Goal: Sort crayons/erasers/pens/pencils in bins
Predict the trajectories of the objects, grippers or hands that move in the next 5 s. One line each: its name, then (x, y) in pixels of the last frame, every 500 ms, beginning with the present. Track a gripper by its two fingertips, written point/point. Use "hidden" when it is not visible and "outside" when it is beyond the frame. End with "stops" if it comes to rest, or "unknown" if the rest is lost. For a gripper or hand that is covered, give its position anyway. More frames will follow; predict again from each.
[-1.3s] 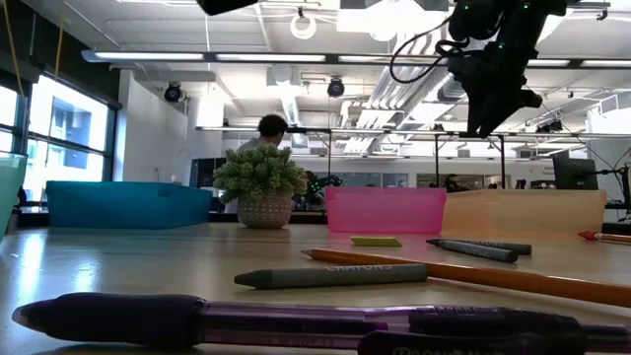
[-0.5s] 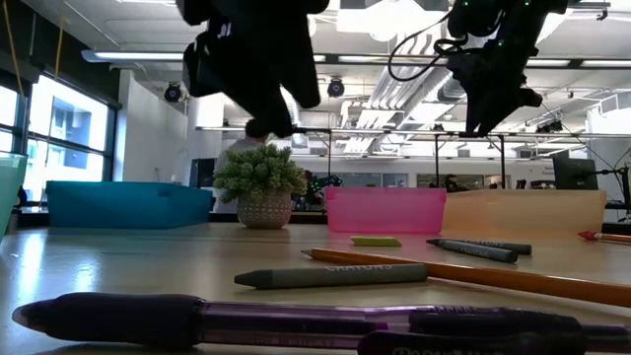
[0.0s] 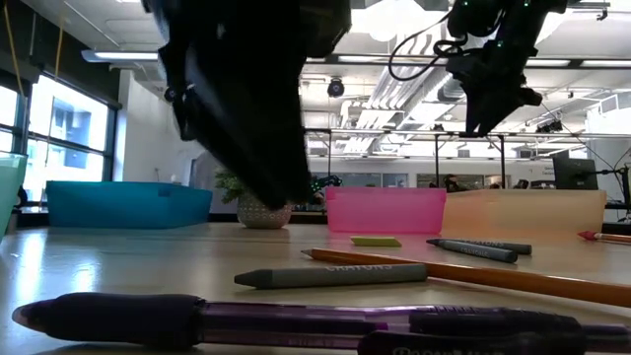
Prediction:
gray crayon: (331, 276) (331, 273) (331, 270) (328, 263) (310, 234) (292, 206) (263, 168) (180, 96) (4, 98) hidden hidden
orange pencil: (475, 275) (479, 275) (482, 274) (485, 274) stops
robot's left gripper: (298, 225)/(320, 226) (310, 258)/(331, 266) (310, 280)/(328, 290) (317, 284)/(318, 285) (306, 283)/(306, 284) (280, 269)/(280, 269) (265, 183)/(265, 183) (170, 124)/(170, 124) outside outside outside
robot's right gripper: (470, 133)/(480, 137) (468, 133)/(478, 137) (468, 133)/(478, 137) (468, 133)/(478, 137) (468, 133)/(478, 137) (468, 132)/(478, 136) (466, 125)/(475, 130) (466, 107)/(476, 116) (449, 95)/(458, 106) (447, 128)/(458, 138) (460, 150)/(469, 158)

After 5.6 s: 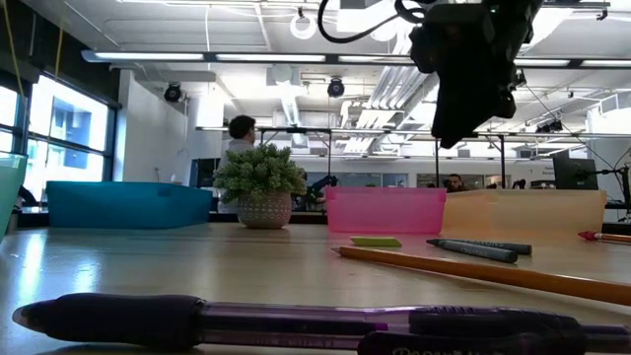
green eraser: (376, 242) (376, 242) (376, 242) (376, 242) (376, 242) (376, 242) (376, 242) (376, 242) (376, 242) (369, 234) (360, 224)
robot's left gripper: outside outside (58, 65)/(78, 52) (100, 73)/(119, 66) (104, 80)/(121, 77) (118, 80)/(134, 76) stops
robot's right gripper: (437, 139)/(445, 148) (422, 128)/(422, 136) (390, 107)/(389, 117) (373, 92)/(371, 100) (377, 138)/(375, 147) (382, 176)/(377, 181) (375, 205)/(369, 203) (368, 219)/(363, 217) (378, 252)/(372, 246) (379, 254)/(377, 252) (376, 246)/(374, 245)

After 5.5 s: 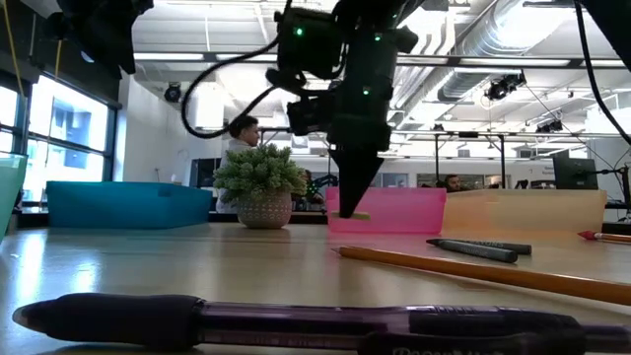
green eraser: (351, 215) (343, 179) (347, 149) (359, 163) (372, 186) (380, 200) hidden hidden hidden hidden hidden
robot's right gripper: (348, 215)/(348, 214) (342, 180)/(343, 180) (345, 146)/(345, 147) (372, 180)/(373, 180) (372, 198)/(374, 198) (380, 201)/(385, 200) (380, 167)/(385, 167) (412, 130)/(418, 133) (449, 108)/(460, 116) (490, 89)/(504, 100) (564, 74)/(593, 84)

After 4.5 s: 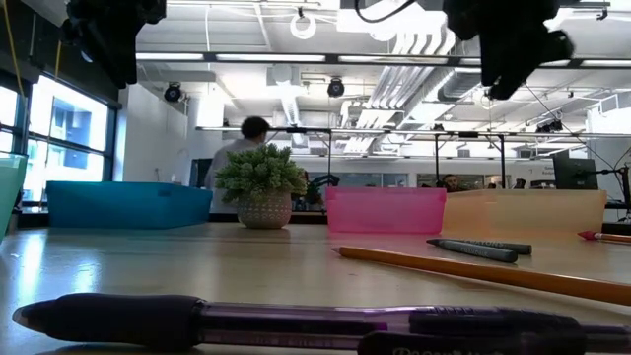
red eraser: hidden hidden hidden hidden hidden hidden hidden hidden hidden (589, 168) (501, 148)
robot's right gripper: (490, 89)/(504, 100) (564, 74)/(593, 84) outside outside outside outside outside outside outside outside (472, 147)/(486, 150)

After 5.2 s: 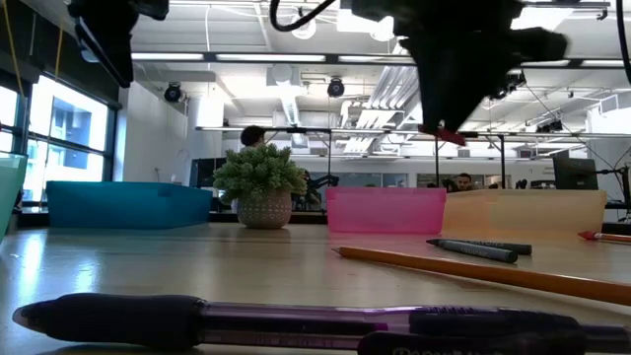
red eraser: (443, 134) (387, 133) (381, 141) (387, 171) (390, 194) (391, 206) hidden hidden hidden hidden hidden
robot's left gripper: (129, 90)/(133, 86) (130, 89)/(133, 86) (136, 88)/(139, 84) (137, 88)/(142, 84) (137, 88)/(142, 83) (141, 86)/(150, 81) (140, 87)/(151, 81) (143, 87)/(153, 81) (157, 82)/(165, 76) (205, 55)/(209, 43) (237, 35)/(237, 19)
robot's right gripper: (431, 135)/(443, 136) (383, 133)/(392, 133) (378, 142)/(384, 140) (385, 170)/(390, 169) (389, 202)/(394, 202) (386, 204)/(390, 204) (386, 204)/(389, 205) (388, 200)/(396, 201) (378, 136)/(385, 141) (393, 93)/(400, 105) (395, 72)/(405, 86)

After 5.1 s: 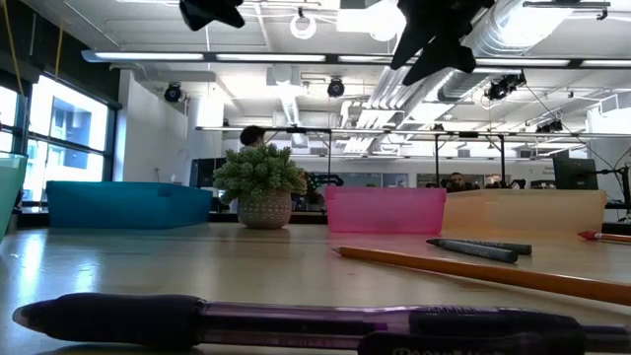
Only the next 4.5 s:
robot's left gripper: (244, 30)/(243, 14) (267, 29)/(268, 10) (261, 86)/(265, 67) (261, 132)/(269, 110) (253, 154)/(255, 128) (259, 160)/(253, 134) (256, 244)/(247, 246) (252, 324)/outside (224, 353)/outside outside
robot's right gripper: (394, 71)/(405, 85) (405, 80)/(418, 91) (414, 86)/(426, 96) (412, 87)/(424, 95) (412, 88)/(424, 95) (412, 87)/(424, 95) (412, 88)/(424, 96) (412, 88)/(424, 96) (418, 91)/(430, 98) (427, 89)/(438, 97)

